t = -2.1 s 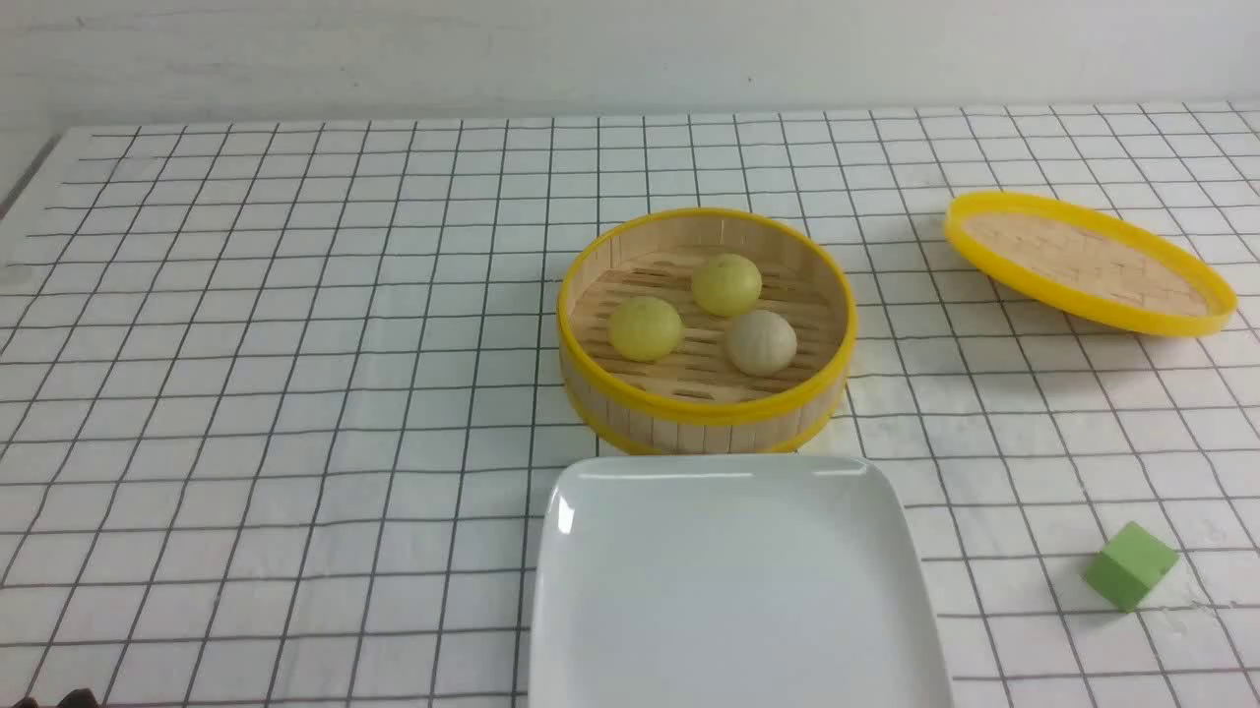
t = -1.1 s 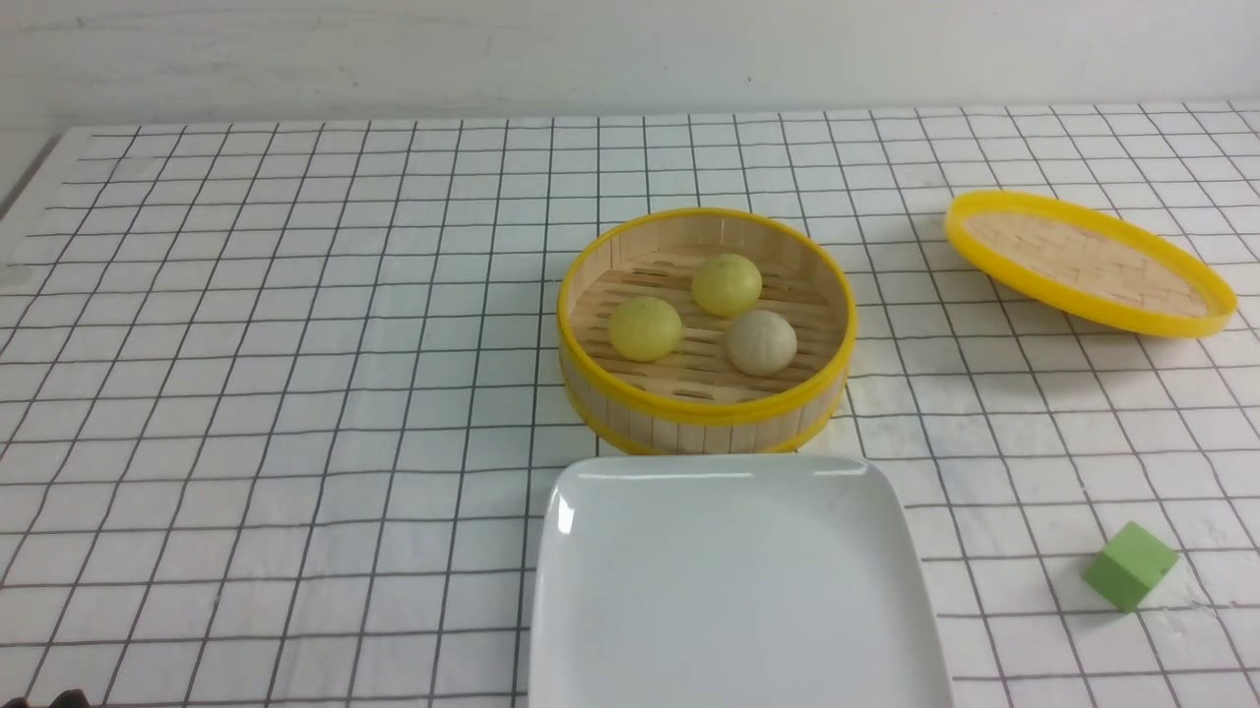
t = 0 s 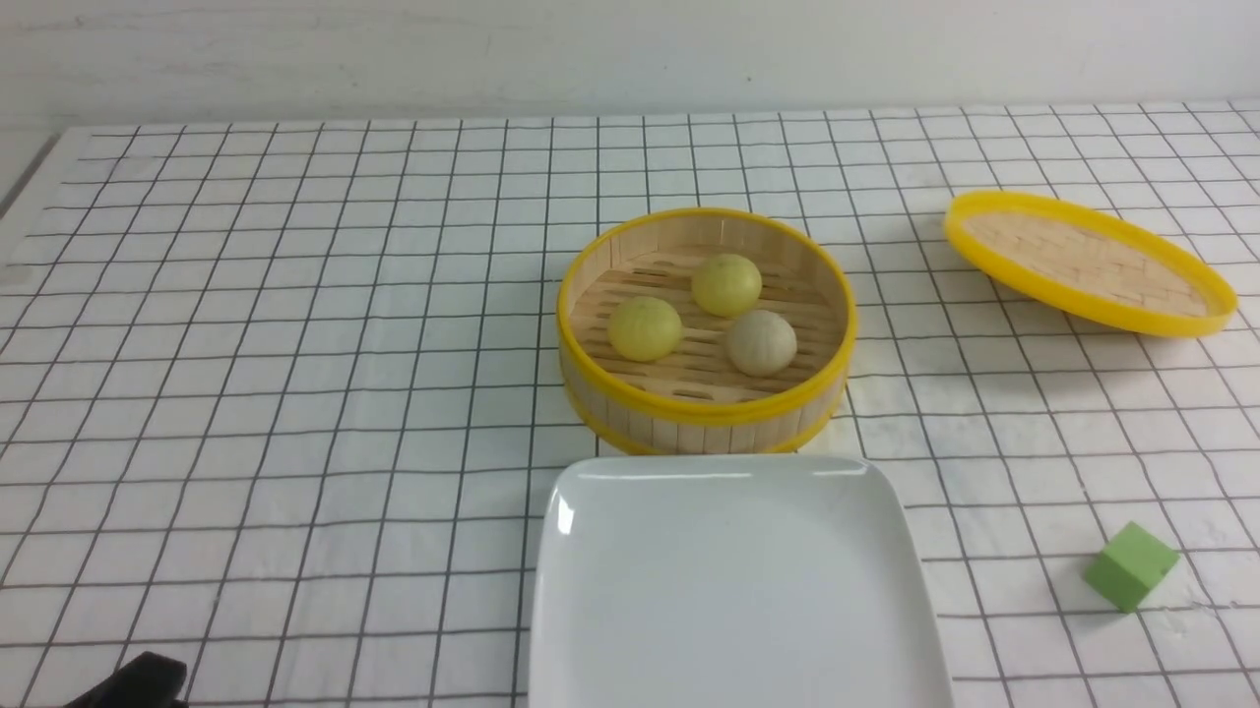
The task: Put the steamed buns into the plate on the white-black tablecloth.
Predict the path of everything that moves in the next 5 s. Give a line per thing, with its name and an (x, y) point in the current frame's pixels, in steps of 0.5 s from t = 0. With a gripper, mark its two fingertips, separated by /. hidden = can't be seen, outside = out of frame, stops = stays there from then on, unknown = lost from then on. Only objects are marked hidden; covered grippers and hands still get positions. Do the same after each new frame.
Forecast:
yellow steamed bun: (727, 285) (727, 285) (727, 285) (727, 285) (732, 322) (745, 415) (758, 508) (764, 551) stops
white steamed bun: (760, 342) (760, 342) (760, 342) (760, 342) (759, 342) (757, 341) (755, 341) (762, 345) (784, 368) (864, 487) (813, 678)
robot's left gripper: (158, 706)/(157, 672) (16, 502)/(17, 501) (217, 586)/(222, 584) (211, 577)/(232, 571) (209, 586)/(234, 578) (193, 597)/(223, 589) (180, 605)/(214, 597) (171, 586)/(209, 577) (157, 585)/(198, 576) (153, 585)/(198, 575) (156, 542)/(208, 529)
robot's right gripper: outside outside (977, 410)/(1018, 396) (720, 294)/(772, 271) (708, 300)/(734, 289) (776, 211)/(781, 209) (746, 545)/(779, 525) (763, 292)/(820, 273) (752, 325)/(764, 320) (835, 536)/(840, 534) (804, 584)/(860, 549)

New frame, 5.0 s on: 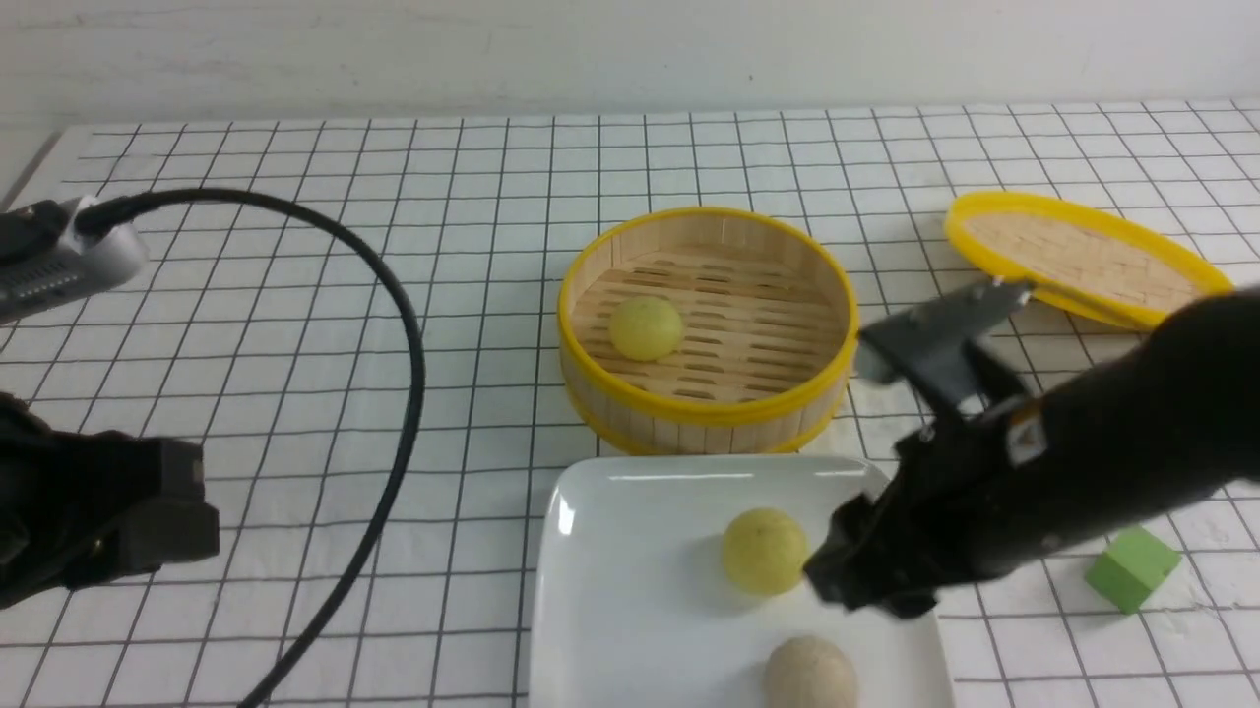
yellow steamed bun: (644, 328) (644, 328) (645, 330) (644, 306) (620, 288) (643, 590) (644, 604) (625, 606) stops
robot's left gripper: (156, 542)/(208, 529) (420, 408)/(421, 408) (598, 287)/(662, 298) (630, 333)/(661, 338) (612, 175)/(616, 175) (648, 581)/(687, 594) (633, 485)/(720, 515) (637, 475)/(683, 492) (645, 481)/(671, 490) (655, 488)/(655, 488) (554, 377)/(554, 378)
robot's right gripper: (804, 584)/(860, 549) outside outside (1256, 674)/(1257, 672) (1255, 680)/(1258, 678) outside outside outside outside outside outside

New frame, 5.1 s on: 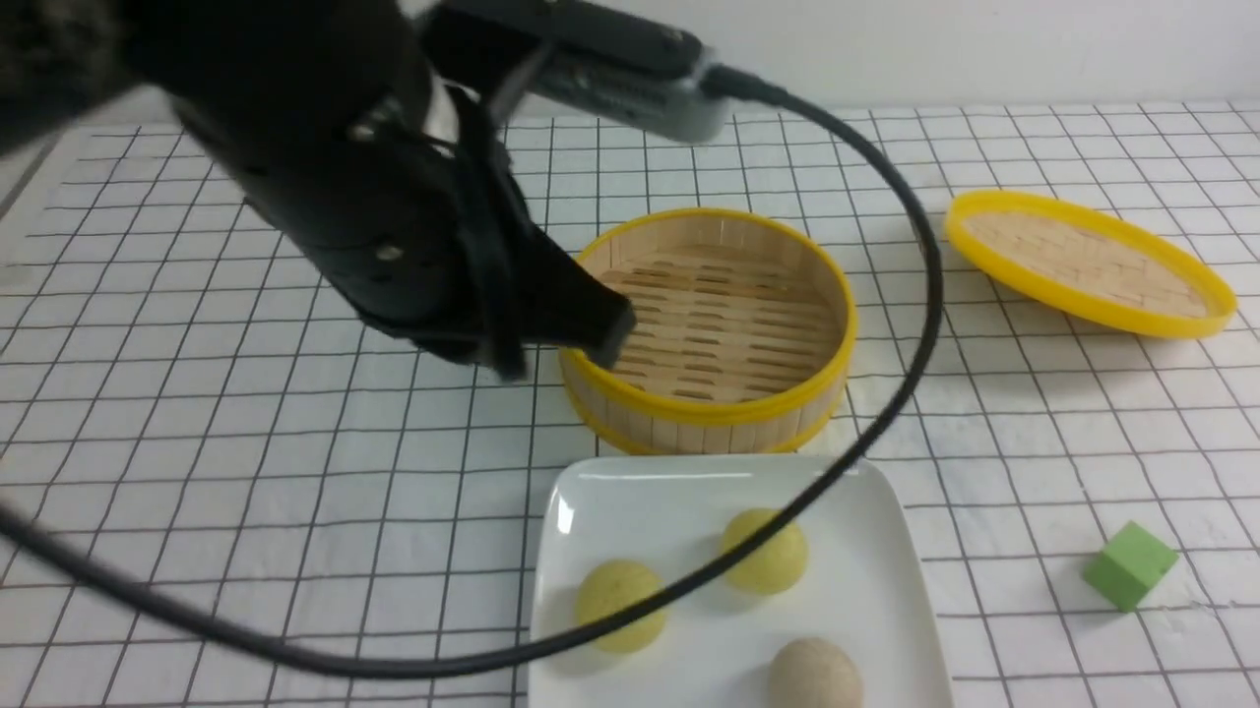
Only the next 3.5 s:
robot's left gripper: (510, 349)/(511, 350) (196, 539)/(196, 539) (375, 602)/(378, 603) (261, 656)/(267, 658) outside stops

